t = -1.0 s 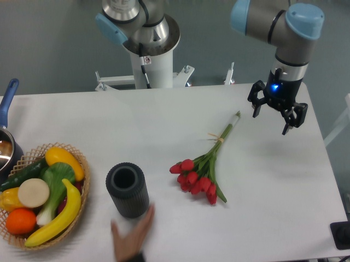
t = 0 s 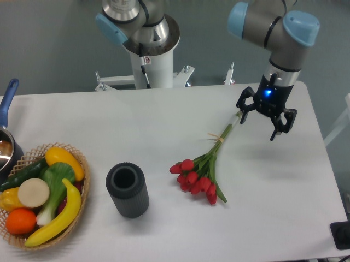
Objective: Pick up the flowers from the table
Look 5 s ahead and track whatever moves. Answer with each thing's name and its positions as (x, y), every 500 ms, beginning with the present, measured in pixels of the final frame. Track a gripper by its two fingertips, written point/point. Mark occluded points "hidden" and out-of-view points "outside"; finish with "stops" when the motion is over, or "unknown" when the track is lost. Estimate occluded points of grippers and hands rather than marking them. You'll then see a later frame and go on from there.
gripper: (271, 138)/(243, 122) (248, 150)/(222, 134) (228, 157)/(204, 140) (225, 161)/(202, 145) (223, 162)/(200, 146) (218, 164)/(196, 148) (215, 164)/(193, 148) (211, 163)/(193, 150) (209, 162)/(195, 151) (207, 160)/(196, 153) (206, 159)/(197, 153)

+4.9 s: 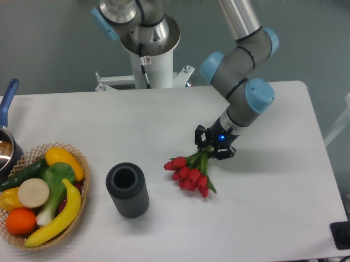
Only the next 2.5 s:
bouquet of red tulips: (200, 162) (203, 159) (209, 150) (207, 142) (187, 121) (183, 113)
gripper: (206, 159)/(197, 153) (209, 157)/(200, 151) (219, 147)/(209, 141) (221, 145)/(207, 138) (193, 133)/(178, 123) (189, 129)/(174, 119)

